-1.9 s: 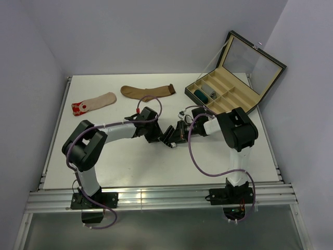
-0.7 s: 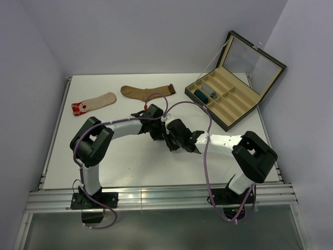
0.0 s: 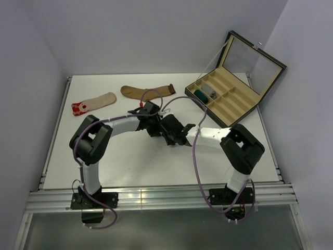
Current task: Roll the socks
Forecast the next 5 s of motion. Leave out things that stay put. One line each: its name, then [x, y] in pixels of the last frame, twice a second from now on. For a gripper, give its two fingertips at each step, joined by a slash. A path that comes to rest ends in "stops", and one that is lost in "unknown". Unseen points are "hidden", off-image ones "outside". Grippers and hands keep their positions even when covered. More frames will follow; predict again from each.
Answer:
black and white striped sock: [164, 136] [155, 136] [159, 137] [160, 138] [162, 139] [163, 139] [162, 139] [161, 139] [158, 138] stops
robot's left gripper: [160, 135]/[165, 133] [144, 137]/[150, 132] [142, 139]/[152, 132] [150, 140]/[157, 135] [148, 141]/[157, 135] [155, 138]/[157, 137] [156, 137]/[158, 136] [156, 137]/[158, 136] [152, 136]/[156, 134] [141, 137]/[151, 129] [146, 141]/[155, 135]
robot's right gripper: [168, 140]/[173, 138] [157, 138]/[158, 137] [159, 139]/[159, 139] [161, 142]/[162, 142] [162, 142]/[162, 142] [162, 141]/[162, 142] [162, 138]/[166, 137] [161, 145]/[166, 141] [160, 142]/[162, 140] [158, 141]/[160, 140] [159, 142]/[160, 142]

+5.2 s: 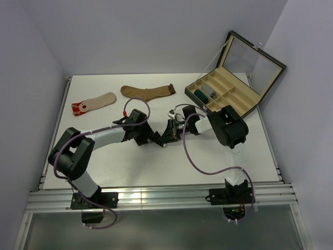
robot's left gripper: [148, 141]/[155, 136] [153, 139]/[157, 136] [154, 138]/[158, 135] [153, 138]/[158, 135] [147, 137]/[157, 130] [144, 138]/[154, 131] [150, 139]/[156, 135] [155, 137]/[157, 135] [155, 137]/[158, 135] [153, 137]/[158, 134] [144, 138]/[154, 131]
robot's right gripper: [160, 142]/[161, 143] [161, 140]/[164, 140] [158, 139]/[163, 135] [160, 143]/[164, 139] [160, 139]/[160, 139] [161, 140]/[161, 140] [163, 142]/[163, 142] [163, 141]/[168, 139] [159, 145]/[165, 139] [161, 143]/[161, 142] [159, 140]/[159, 140]

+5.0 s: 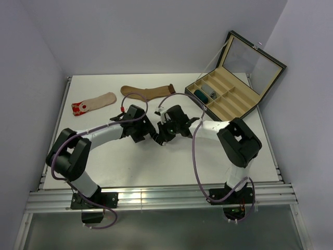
black and white striped sock: [158, 139] [158, 139] [159, 140] [160, 139] [156, 140] [149, 138] [146, 136] [147, 135] hidden hidden hidden
robot's left gripper: [144, 138]/[155, 130] [146, 140]/[154, 133] [151, 137]/[156, 133] [156, 135]/[158, 133] [155, 135]/[158, 133] [155, 135]/[158, 133] [153, 134]/[156, 132] [145, 133]/[156, 126] [107, 99]/[120, 87] [75, 92]/[92, 80] [83, 93]/[100, 84]
robot's right gripper: [159, 140]/[159, 140] [160, 141]/[160, 141] [161, 142]/[161, 142] [162, 140]/[166, 139] [156, 142]/[163, 135] [157, 144]/[164, 137] [157, 142]/[162, 137] [159, 141]/[161, 139] [173, 114]/[175, 112] [210, 86]/[212, 84] [223, 86]/[226, 85]

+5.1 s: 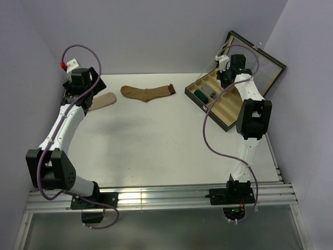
robot's left gripper: [83, 93]/[99, 83] [86, 95]/[101, 85] [86, 94]/[102, 84] [85, 93]/[101, 84] [85, 94]/[101, 84] [85, 94]/[101, 85] [84, 93]/[100, 84] [83, 89]/[101, 80] [57, 84]/[78, 73] [24, 107]/[46, 93] [34, 121]/[53, 106]
robot's right gripper: [222, 86]/[224, 85] [217, 91]/[219, 89] [215, 91]/[220, 88] [214, 91]/[220, 86] [214, 86]/[220, 82] [215, 84]/[216, 84] [216, 91]/[217, 91] [219, 76]/[225, 73] [240, 60]/[262, 59] [272, 99]/[298, 108] [257, 115]/[281, 120]

